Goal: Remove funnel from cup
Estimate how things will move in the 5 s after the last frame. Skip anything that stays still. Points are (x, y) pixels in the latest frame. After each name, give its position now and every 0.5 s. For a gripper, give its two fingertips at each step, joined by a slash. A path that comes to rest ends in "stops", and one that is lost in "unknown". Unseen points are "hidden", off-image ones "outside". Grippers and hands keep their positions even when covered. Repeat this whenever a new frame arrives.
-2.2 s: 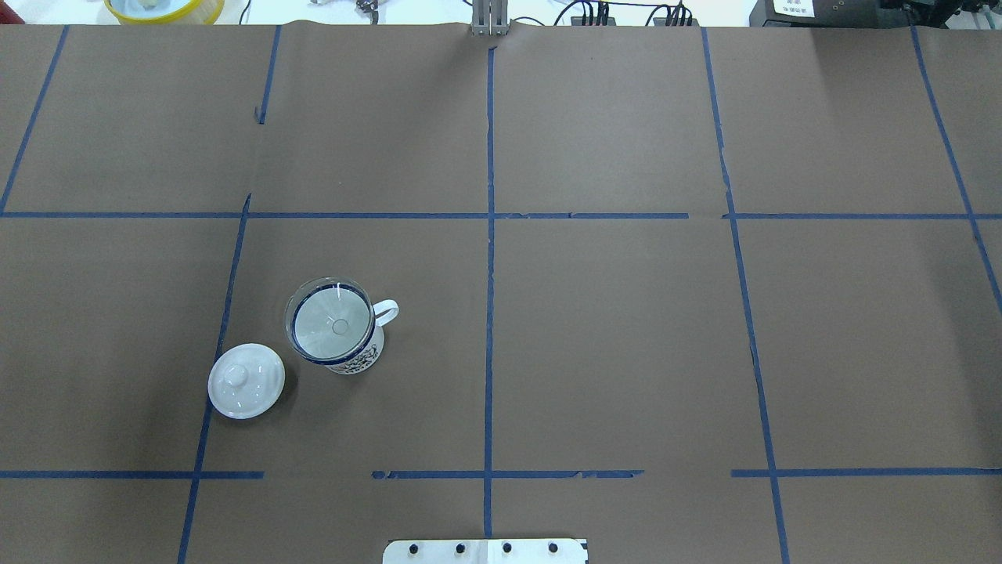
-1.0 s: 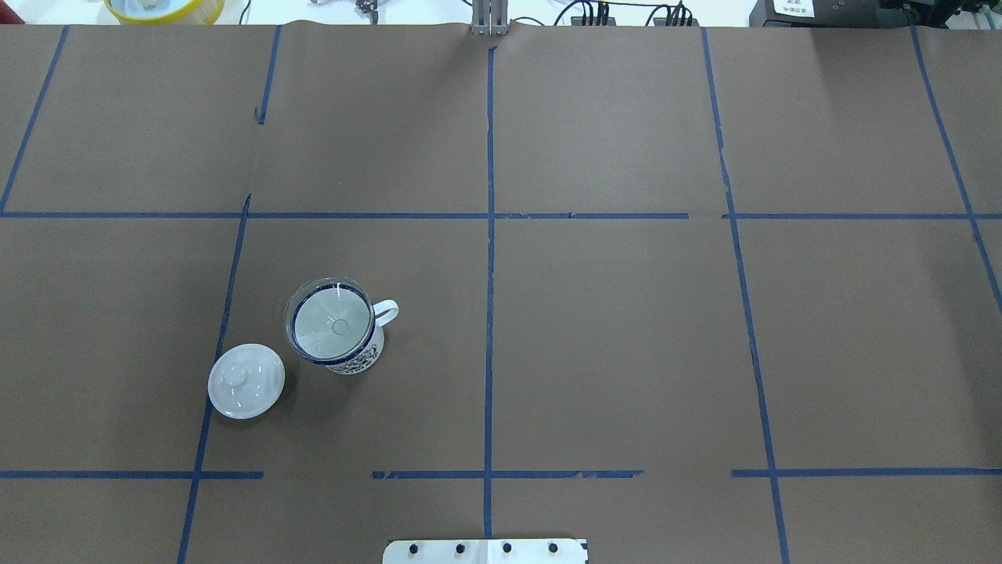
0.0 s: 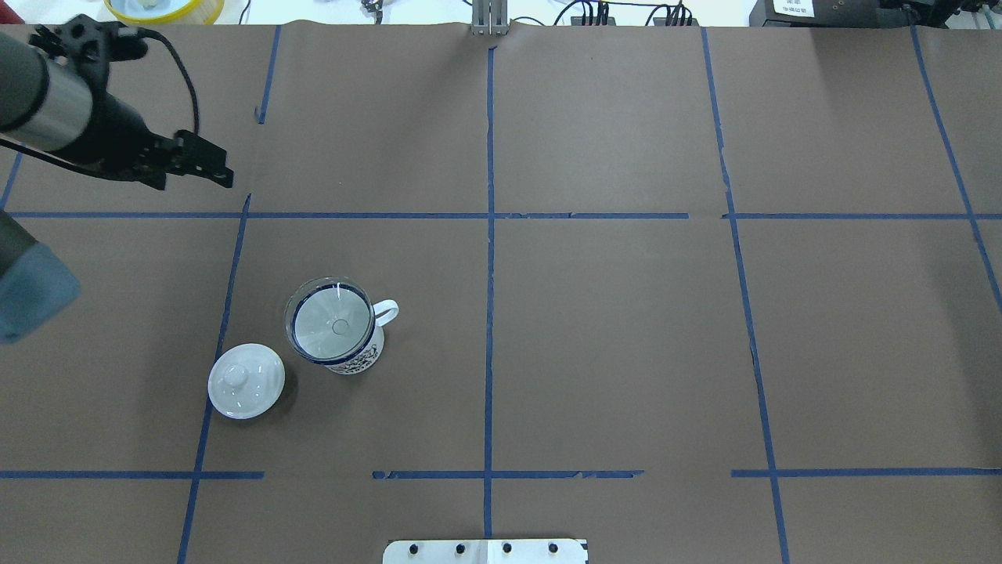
clear glass funnel: (330, 321) (330, 321) (330, 321) (330, 321) (330, 321) (297, 295) (278, 215) (297, 153) (306, 127) stops
robot's left gripper: (173, 187)/(235, 185) (290, 256)/(356, 248) (327, 302)/(386, 295) (354, 314)/(375, 312) (364, 314)/(367, 314) (342, 290)/(345, 290) (302, 195)/(305, 193) (324, 107)/(326, 104) (316, 91)/(317, 89) (312, 99)/(314, 94) (309, 106)/(322, 79)

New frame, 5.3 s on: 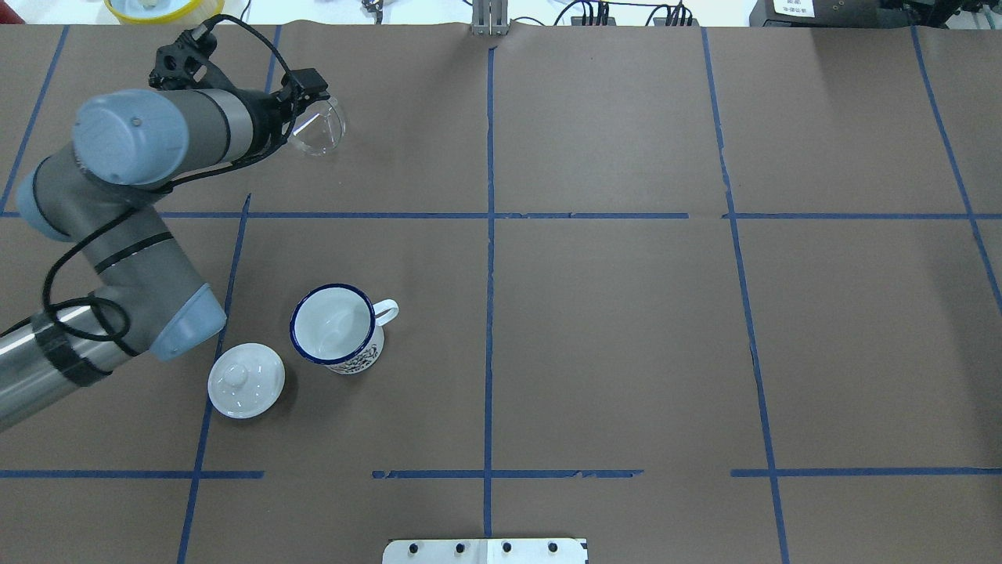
white round lid with knob: (246, 381) (246, 381) (246, 381) (246, 381) (246, 381) (242, 374) (230, 357) (219, 339) (239, 329) (278, 324) (316, 319)
robot's left gripper: (280, 138)/(319, 101) (171, 227)/(229, 213) (168, 331)/(228, 329) (186, 373)/(243, 375) (204, 370)/(257, 372) (213, 371)/(254, 372) (224, 370)/(247, 371) (204, 342)/(228, 342) (222, 297)/(249, 296) (283, 285)/(309, 283) (299, 302)/(325, 300)

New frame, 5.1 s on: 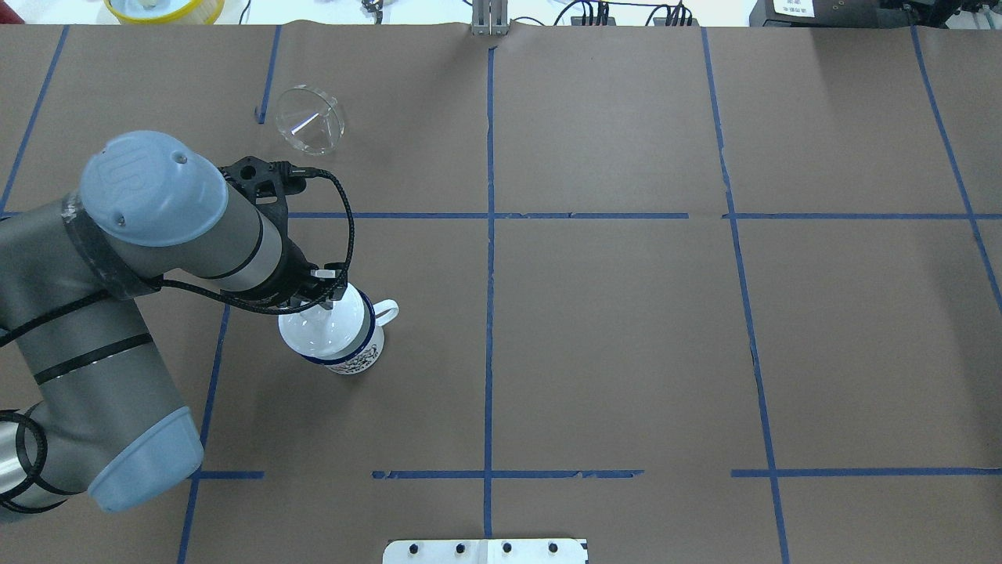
white round lid with knob: (321, 318) (328, 331) (329, 335) (330, 336) (330, 329) stops
robot's left gripper: (300, 305)/(326, 302) (308, 319)/(334, 316) (309, 320)/(335, 318) (310, 319)/(336, 317) (311, 313)/(337, 311) (307, 303)/(332, 301) (310, 299)/(335, 297) (309, 299)/(337, 296) (284, 295)/(348, 288) (193, 222)/(260, 226) outside

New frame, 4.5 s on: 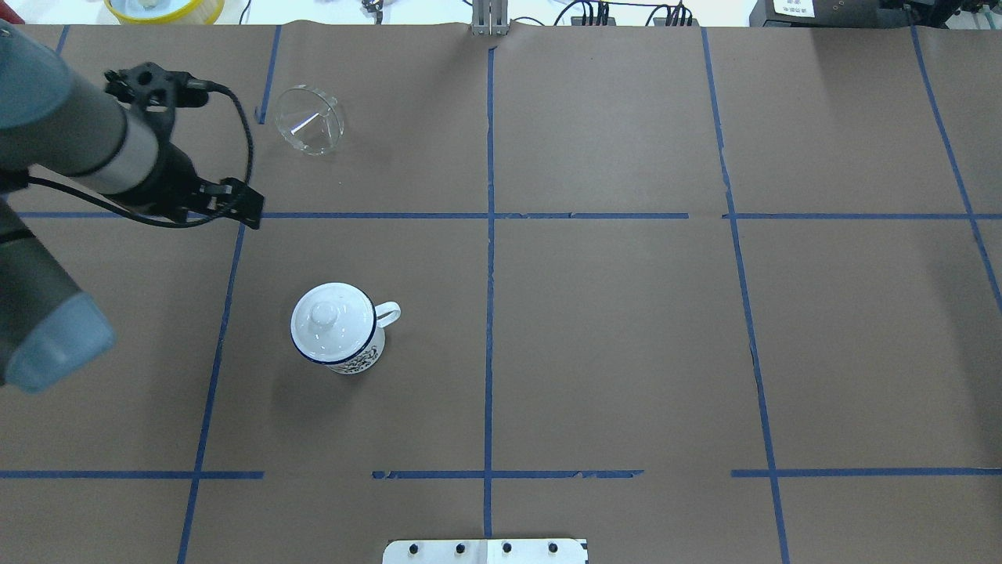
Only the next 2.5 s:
robot's left gripper: (188, 219)/(254, 224) outside outside outside stops

